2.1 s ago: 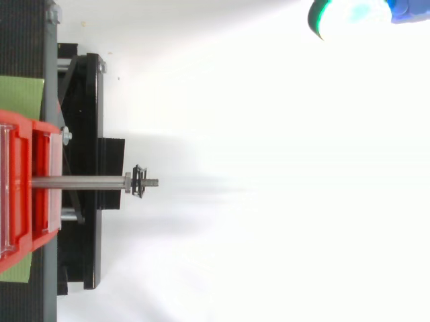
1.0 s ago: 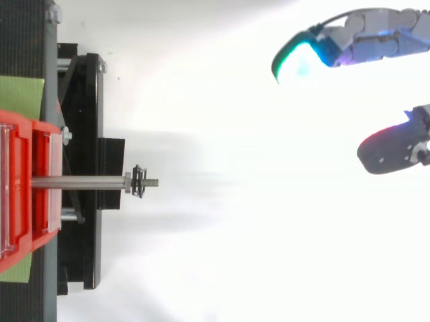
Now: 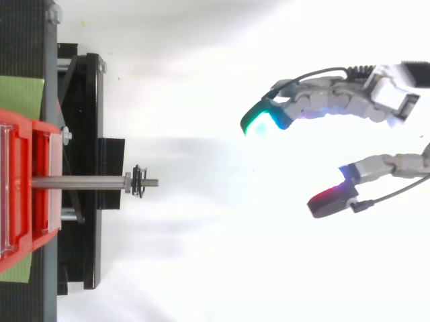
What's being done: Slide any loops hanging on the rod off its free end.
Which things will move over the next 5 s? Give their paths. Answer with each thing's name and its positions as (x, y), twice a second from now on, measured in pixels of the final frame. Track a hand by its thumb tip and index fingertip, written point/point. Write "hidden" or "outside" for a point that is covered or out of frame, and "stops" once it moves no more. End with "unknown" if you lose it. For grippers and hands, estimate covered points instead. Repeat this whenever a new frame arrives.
five-fingered robot hand: (308, 203)/(250, 138) (292, 205)/(234, 141) (273, 207)/(218, 147) (252, 210)/(203, 156) (235, 215)/(185, 164) (218, 216)/(163, 167) (204, 231)/(143, 184) (179, 222)/(110, 176) (182, 211)/(114, 171) (181, 201)/(116, 163) (176, 204)/(114, 168)

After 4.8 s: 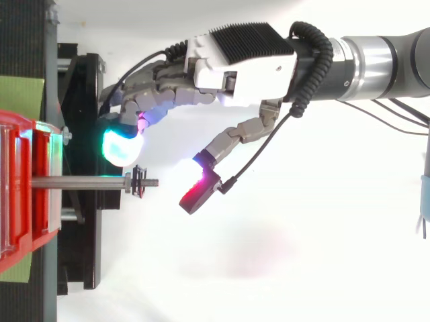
five-fingered robot hand: (179, 201)/(117, 163) (172, 209)/(110, 175) (165, 218)/(104, 186) (160, 224)/(102, 191) (162, 217)/(112, 187) (160, 216)/(119, 192) (159, 224)/(120, 200) (150, 220)/(123, 206) (146, 219)/(125, 210) (146, 215)/(126, 209) (147, 209)/(127, 204)

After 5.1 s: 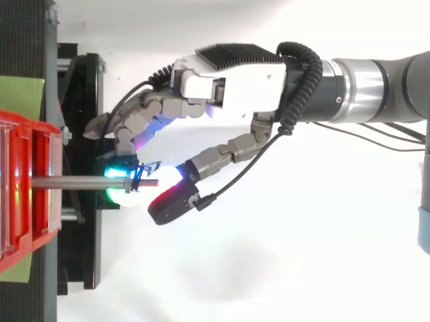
black rectangular loop: (140, 177) (143, 177) (148, 176) (164, 172) (195, 159) (226, 147) (235, 141) (232, 136) (235, 147) (240, 163) (242, 168)
black rectangular loop: (144, 177) (147, 177) (152, 176) (167, 172) (198, 160) (228, 148) (237, 142) (235, 138) (237, 149) (241, 163) (242, 169)
black rectangular loop: (148, 176) (151, 175) (157, 175) (173, 171) (202, 159) (231, 147) (241, 142) (238, 140) (240, 149) (243, 160) (245, 166)
five-fingered robot hand: (147, 208)/(127, 203) (153, 207)/(131, 203) (160, 207)/(139, 202) (176, 201)/(156, 196) (204, 188)/(184, 181) (232, 176)/(211, 166) (240, 170)/(222, 161) (236, 172)/(221, 164) (236, 181)/(220, 167) (239, 190)/(219, 169) (239, 192)/(219, 168)

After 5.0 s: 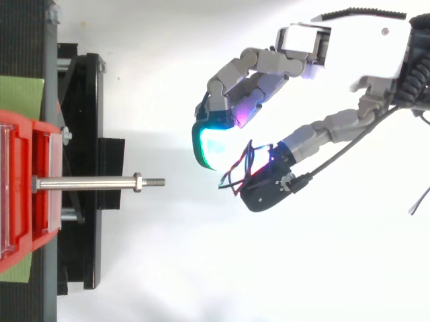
black rectangular loop: (242, 168) (209, 150) (207, 152) (206, 167) (199, 190) (194, 201) stops
black rectangular loop: (242, 169) (216, 148) (214, 146) (218, 171) (215, 179) (205, 181) (200, 182) stops
black rectangular loop: (245, 166) (222, 148) (220, 146) (221, 156) (215, 161) (213, 163) (215, 163) (223, 149) (244, 144) (271, 126) (261, 119)
five-fingered robot hand: (239, 192)/(219, 168) (229, 175)/(218, 168) (229, 180)/(218, 168) (231, 184)/(218, 168) (228, 180)/(216, 167) (225, 177)/(216, 167) (225, 176)/(217, 166) (230, 161)/(227, 155) (251, 156)/(248, 151) (277, 139)/(274, 136) (267, 133)/(264, 129)

